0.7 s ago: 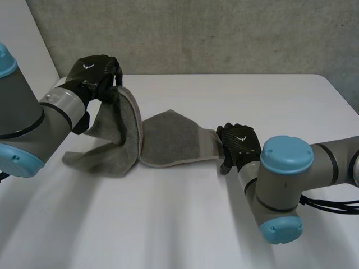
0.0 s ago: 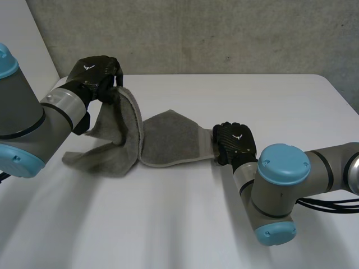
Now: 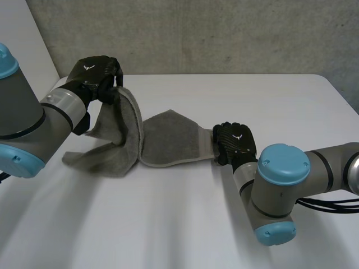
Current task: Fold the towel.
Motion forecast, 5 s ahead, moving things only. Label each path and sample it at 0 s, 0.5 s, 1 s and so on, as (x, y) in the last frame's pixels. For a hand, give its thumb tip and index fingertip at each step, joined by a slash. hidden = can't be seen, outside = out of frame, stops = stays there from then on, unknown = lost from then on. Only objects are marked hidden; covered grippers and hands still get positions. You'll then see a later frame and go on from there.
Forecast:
gray towel: (142, 140) (163, 120) (184, 99) (186, 54) (177, 77) (174, 119) (176, 128) (179, 130) (182, 134) (184, 141) (180, 140)
left robot hand: (114, 99)/(120, 86) (84, 64)/(91, 51) (54, 29)/(63, 15) outside (95, 115)/(100, 104) (92, 136)/(96, 122) (80, 142)/(84, 127) (64, 127)/(68, 115) (55, 119)/(58, 107) (71, 129)/(77, 115) (90, 119)/(96, 102)
right robot hand: (219, 161)/(215, 141) outside outside outside (254, 110)/(245, 99) (264, 145)/(255, 133) (281, 156)/(272, 144) (300, 136)/(291, 124) (317, 121)/(307, 109) (313, 125)/(302, 112) (274, 119)/(266, 102)

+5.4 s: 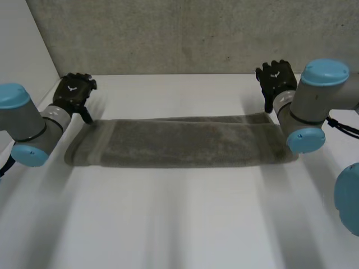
gray towel: (181, 142) (181, 142) (180, 142) (188, 143) (216, 150) (185, 149) (185, 149) (188, 152) (193, 158) (195, 162) (196, 163)
left robot hand: (90, 122)/(95, 88) (77, 127)/(79, 88) (80, 140)/(82, 101) (82, 142)/(84, 103) (82, 142)/(84, 102) (91, 148)/(94, 108) (108, 157)/(115, 117) (115, 137)/(119, 93) (121, 99)/(120, 48) (147, 127)/(151, 81) (151, 137)/(157, 94)
right robot hand: (268, 110)/(259, 76) (285, 138)/(272, 95) (291, 161)/(278, 129) (298, 153)/(289, 135) (305, 135)/(295, 115) (214, 165)/(197, 132) (243, 171)/(232, 145) (219, 177)/(207, 158) (178, 188)/(162, 167) (220, 171)/(205, 128) (233, 157)/(221, 108)

